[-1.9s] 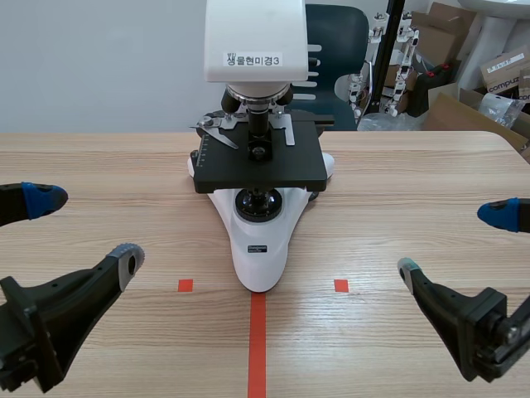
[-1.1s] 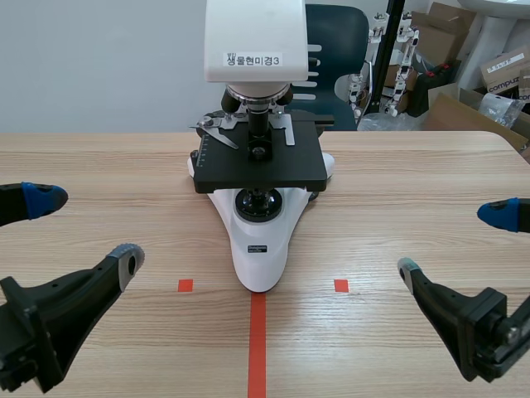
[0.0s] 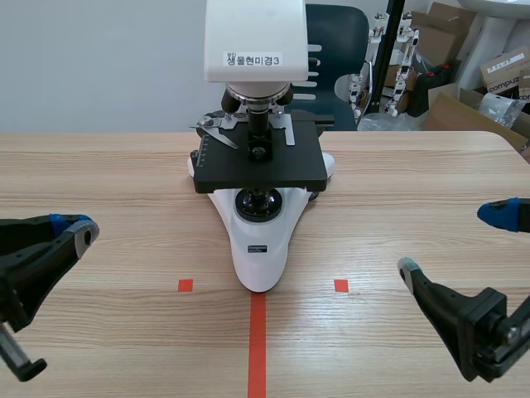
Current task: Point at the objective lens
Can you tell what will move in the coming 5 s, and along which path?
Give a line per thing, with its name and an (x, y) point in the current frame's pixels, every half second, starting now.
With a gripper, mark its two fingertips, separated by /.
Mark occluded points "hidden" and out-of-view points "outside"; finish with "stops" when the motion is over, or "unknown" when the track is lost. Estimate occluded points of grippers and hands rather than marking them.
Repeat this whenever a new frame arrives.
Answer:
robot's left gripper: (88, 227)/(88, 227) (165, 175)/(165, 175) (215, 144)/(215, 144) (235, 120)/(235, 120) (224, 160)/(224, 160) (220, 148)/(220, 148) (209, 154)/(209, 154) (223, 169)/(223, 169) (224, 173)/(224, 173) (214, 170)/(214, 170) (207, 165)/(207, 165)

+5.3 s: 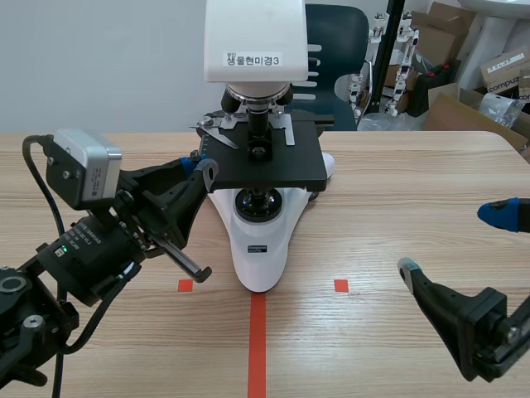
robot's left gripper: (207, 165)/(207, 165) (206, 162)/(206, 162) (206, 162)/(206, 162) (206, 162)/(206, 162) (206, 162)/(206, 162) (206, 162)/(206, 162) (206, 162)/(206, 162) (204, 161)/(208, 164) (130, 163)/(199, 213) (69, 173)/(149, 239) (66, 219)/(149, 297)

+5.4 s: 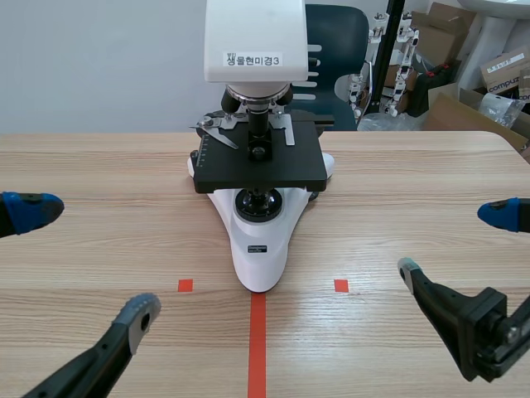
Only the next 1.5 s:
robot's left gripper: (58, 214)/(143, 295) (25, 193)/(114, 260) stops

